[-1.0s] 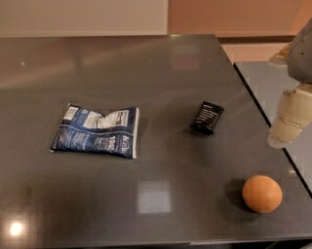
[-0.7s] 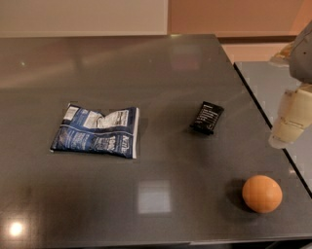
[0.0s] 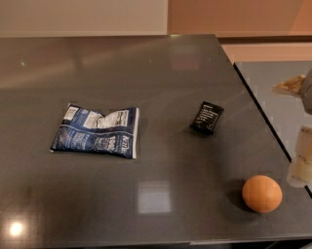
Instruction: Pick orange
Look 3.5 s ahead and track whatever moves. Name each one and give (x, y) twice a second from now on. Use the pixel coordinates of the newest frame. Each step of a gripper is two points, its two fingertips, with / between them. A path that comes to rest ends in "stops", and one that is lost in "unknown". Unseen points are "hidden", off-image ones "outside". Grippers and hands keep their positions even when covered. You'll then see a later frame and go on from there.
orange: (262, 194) (262, 194) (262, 194) (262, 194) (262, 196) (265, 177) (268, 158) (270, 145)
robot gripper: (273, 88)/(293, 182) (266, 108)/(293, 204) (258, 127)/(292, 226) (252, 149)/(284, 234) (249, 175)/(262, 215) (252, 156)/(265, 197) (254, 137)/(267, 178) (256, 124)/(269, 166)

